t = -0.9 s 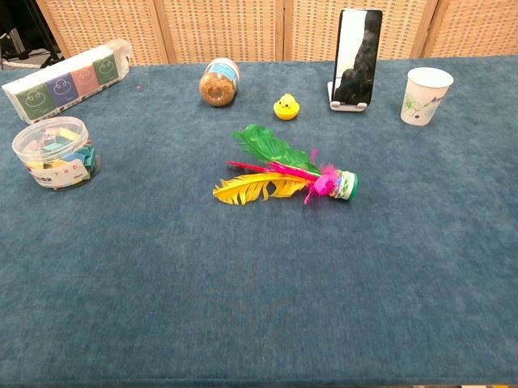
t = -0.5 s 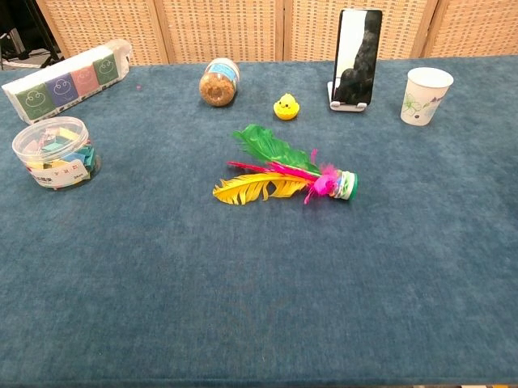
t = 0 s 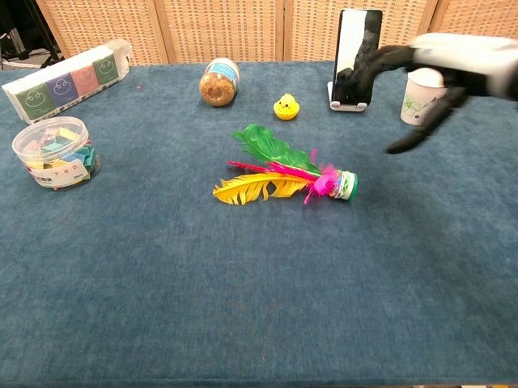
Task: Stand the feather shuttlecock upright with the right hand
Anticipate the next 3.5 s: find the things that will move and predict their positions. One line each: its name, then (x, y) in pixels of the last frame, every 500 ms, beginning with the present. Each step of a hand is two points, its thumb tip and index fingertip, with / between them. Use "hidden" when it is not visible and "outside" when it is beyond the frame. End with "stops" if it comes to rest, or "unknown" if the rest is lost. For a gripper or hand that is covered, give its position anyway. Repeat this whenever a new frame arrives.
colorful feather shuttlecock: (289, 171) (289, 171) (289, 171) (284, 165) (260, 122) (304, 125) (321, 123) (329, 121)
right robot hand: (388, 150)/(358, 89) (296, 149)/(287, 122) (267, 155)/(270, 130) (260, 147)/(266, 118) (263, 101)/(268, 66) (318, 108)/(331, 76) (342, 105)/(341, 47) (431, 109)/(413, 9)

